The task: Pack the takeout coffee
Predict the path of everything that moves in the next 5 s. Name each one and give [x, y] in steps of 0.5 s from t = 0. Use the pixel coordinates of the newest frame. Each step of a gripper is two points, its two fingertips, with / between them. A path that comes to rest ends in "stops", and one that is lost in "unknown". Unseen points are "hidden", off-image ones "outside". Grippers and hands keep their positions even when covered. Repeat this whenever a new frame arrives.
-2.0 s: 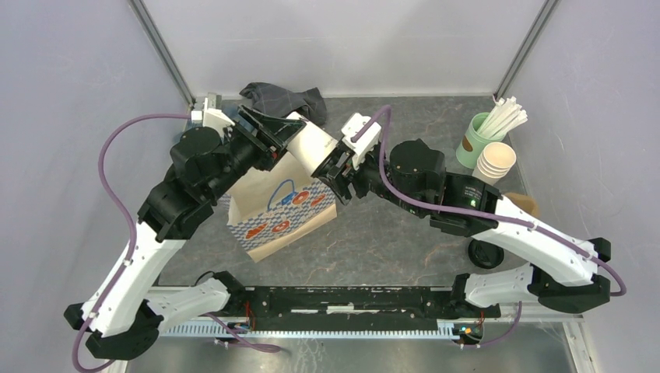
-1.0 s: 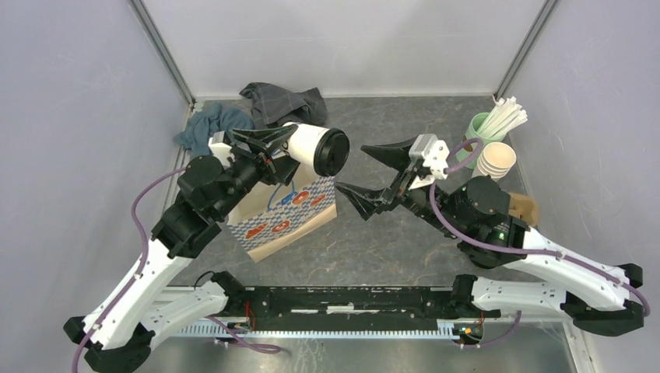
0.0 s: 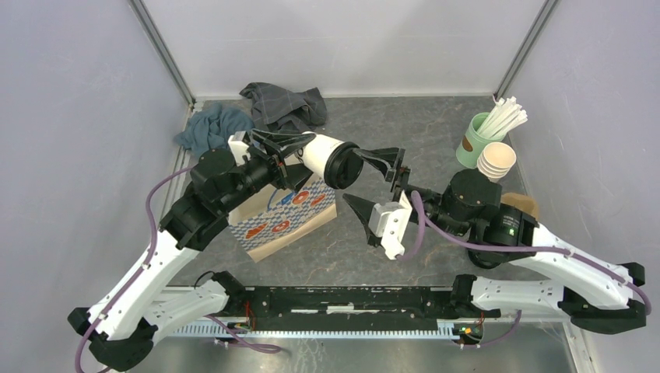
white coffee cup with black lid: [331, 160] [332, 161] [332, 162] [332, 162] [331, 161] [330, 160] [330, 162] [354, 150] [372, 137] [376, 138] [370, 147]
robot's left gripper: [320, 160]/[314, 136] [319, 159]/[315, 135] [320, 163]/[317, 139] [320, 163]/[317, 138] [319, 162]/[316, 138] [319, 162]/[316, 138] [319, 163]/[316, 139] [300, 172]/[302, 144] [240, 169]/[255, 147] [225, 205]/[250, 186] [222, 200]/[236, 193]
robot's right gripper: [342, 194]/[351, 152] [345, 192]/[353, 151] [345, 186]/[352, 147] [344, 187]/[350, 148] [343, 187]/[348, 149] [342, 186]/[347, 151] [344, 184]/[349, 150] [365, 176]/[381, 146] [376, 160]/[400, 136] [380, 158]/[406, 137] [375, 163]/[399, 140]

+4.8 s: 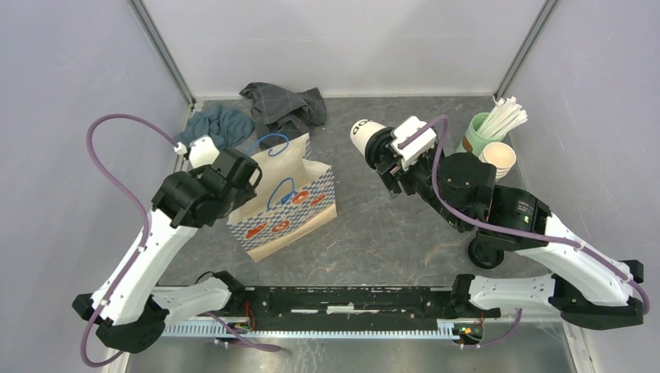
white coffee cup with black lid: [374, 142] [361, 155] [344, 167] [327, 179] [310, 191] hidden hidden hidden hidden hidden hidden
patterned paper bag with blue handles: [282, 199] [288, 193] [298, 189] [308, 185] [318, 180] [319, 181] [319, 182] [319, 183] [318, 185] [315, 186] [311, 187]
brown cardboard cup carrier: hidden hidden hidden hidden [318, 185] [320, 182] [323, 178] [326, 175] [325, 176] [321, 176] [315, 177]
robot's left gripper: [223, 201]/[244, 189] [238, 185]/[238, 185] [273, 168]/[273, 168] [273, 175]/[273, 175] [274, 180]/[274, 180] [281, 173]/[281, 173] [280, 185]/[280, 185] [280, 189]/[280, 189] [281, 191]/[281, 191] [281, 191]/[281, 191] [273, 192]/[273, 192]
robot's right gripper: [377, 161]/[402, 140] [368, 174]/[389, 146] [343, 187]/[356, 156] [327, 191]/[338, 162] [322, 201]/[332, 173] [318, 221]/[329, 195] [322, 208]/[337, 186] [311, 191]/[324, 169] [309, 197]/[317, 174] [311, 198]/[316, 174] [310, 197]/[311, 173]

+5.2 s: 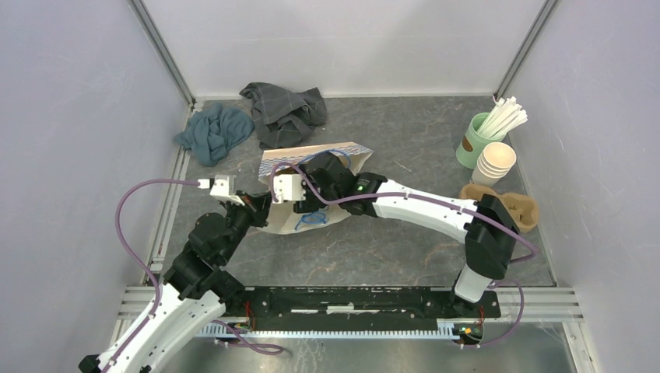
patterned paper bag with blue handles: [310, 188] [310, 184] [308, 184] [307, 181] [307, 180] [308, 179] [308, 177] [306, 177] [302, 182] [297, 186] [297, 188]
brown cardboard cup carrier: [313, 177] [315, 177] [315, 177] [315, 177] [314, 178] [313, 184] [312, 189] [310, 192] stops
robot's left gripper: [272, 192]/[272, 192] [273, 191]/[273, 191] [274, 188]/[274, 188] [275, 187]/[275, 187] [278, 186]/[278, 186] [281, 190]/[281, 190] [281, 189]/[281, 189] [270, 188]/[273, 187] [260, 194]/[269, 191] [256, 195]/[266, 192] [262, 194]/[263, 194]
robot's right gripper: [309, 197]/[309, 173] [301, 189]/[303, 165] [299, 190]/[303, 167] [301, 192]/[306, 170] [301, 192]/[307, 170] [301, 198]/[308, 176] [305, 204]/[311, 182] [303, 207]/[310, 189] [304, 210]/[309, 198] [296, 216]/[311, 191] [281, 211]/[298, 186]

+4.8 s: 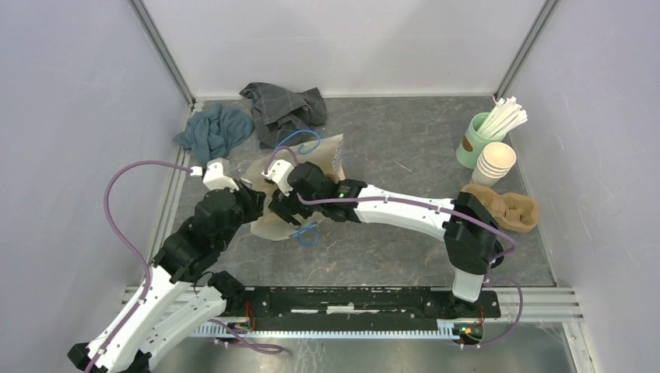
white coffee cup with black lid: [286, 204] [283, 206] [281, 206] [281, 206] [286, 203] [291, 200] [293, 195] [294, 189] [294, 188] [297, 186] [301, 184]
robot's left gripper: [261, 194]/[263, 193] [264, 194]/[264, 194] [265, 194]/[265, 194] [266, 194]/[266, 194] [262, 195]/[262, 195] [249, 204]/[267, 198] [242, 200]/[268, 191] [232, 171]/[264, 159] [232, 176]/[259, 167] [258, 165]/[258, 165] [266, 173]/[266, 173]
robot's right gripper: [286, 215]/[302, 190] [281, 210]/[299, 186] [274, 209]/[292, 185] [276, 204]/[295, 183] [280, 202]/[298, 183] [284, 200]/[303, 180] [286, 193]/[306, 175] [285, 192]/[305, 174] [284, 191]/[304, 174] [284, 192]/[305, 175] [288, 188]/[311, 173]

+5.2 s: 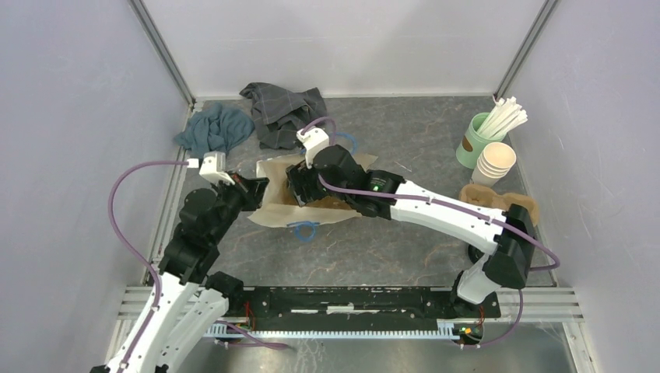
patterned paper bag with blue handles: [311, 189] [313, 189] [312, 187] [311, 179] [311, 175] [308, 175] [314, 182] stops
brown cardboard cup carrier: [317, 193] [315, 188] [313, 187] [312, 188] [312, 188] [312, 188] [318, 179] [317, 177] stops
robot's left gripper: [266, 178]/[266, 178] [271, 184]/[271, 184] [270, 188]/[270, 188] [260, 186]/[265, 184] [254, 187]/[274, 179] [264, 180]/[265, 180] [272, 169]/[272, 169] [274, 185]/[274, 185] stops
robot's right gripper: [292, 187]/[315, 172] [301, 197]/[323, 182] [296, 193]/[318, 179] [297, 194]/[318, 179] [298, 195]/[320, 180] [295, 191]/[317, 177] [296, 189]/[318, 174] [302, 193]/[323, 177] [296, 195]/[314, 176] stops

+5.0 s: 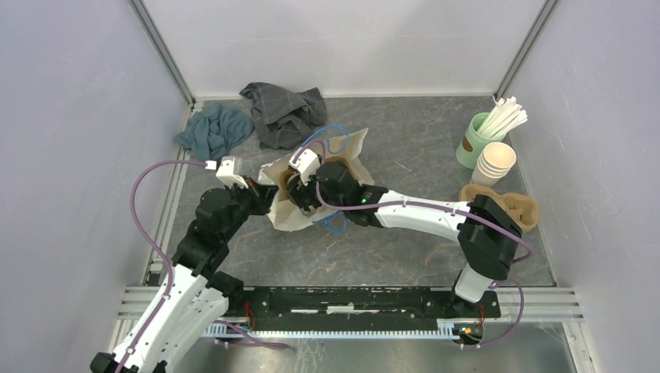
white coffee cup with black lid: [302, 191] [299, 191] [300, 190] [300, 189] [302, 188] [315, 181] [322, 181] [318, 184] [310, 183] stops
patterned paper bag with blue handles: [315, 182] [315, 182] [313, 179] [313, 177] [316, 174] [324, 172] [326, 177] [322, 182] [319, 181] stops
robot's left gripper: [277, 186]/[277, 186] [277, 186]/[277, 186] [277, 186]/[277, 186] [276, 187]/[276, 187] [279, 188]/[279, 188] [291, 174]/[291, 174] [289, 181]/[289, 181] stops
robot's right gripper: [292, 198]/[309, 178] [289, 199]/[304, 177] [292, 195]/[307, 174] [290, 195]/[306, 174] [293, 197]/[308, 177] [313, 179]/[333, 162] [314, 184]/[334, 169] [307, 189]/[325, 173] [300, 190]/[318, 173] stops

